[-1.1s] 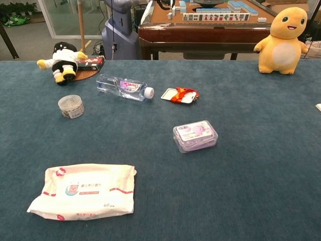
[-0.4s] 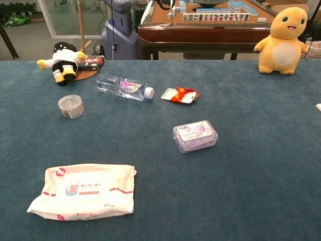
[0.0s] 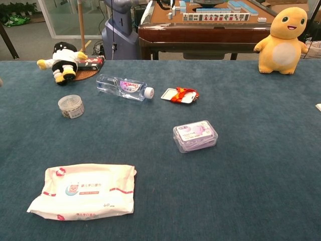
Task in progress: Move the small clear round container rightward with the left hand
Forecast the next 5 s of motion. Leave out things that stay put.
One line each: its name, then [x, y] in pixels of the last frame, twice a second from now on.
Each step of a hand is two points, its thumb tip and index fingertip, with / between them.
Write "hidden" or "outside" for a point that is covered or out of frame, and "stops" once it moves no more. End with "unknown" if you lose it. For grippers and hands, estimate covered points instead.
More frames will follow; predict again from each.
small clear round container: [71, 106] [71, 106] [71, 106] [71, 106] [72, 107] [77, 112] [84, 121] [86, 125] [86, 125] [86, 125] [100, 121]
left robot hand: [0, 110]/[2, 84] [22, 108]/[35, 87] [40, 104]/[52, 87] [43, 105]/[54, 90] [49, 111]/[60, 96] [64, 119]/[75, 103] [75, 126]/[90, 110] [75, 127]/[92, 111] [68, 125]/[85, 106] [72, 125]/[89, 100] [89, 124]/[105, 95]

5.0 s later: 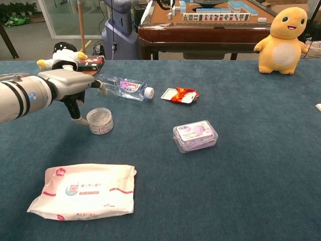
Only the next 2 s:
small clear round container: [100, 121] [107, 120] stops
left robot hand: [89, 124]/[105, 95] [104, 127]/[123, 96] [74, 129]/[97, 93] outside outside

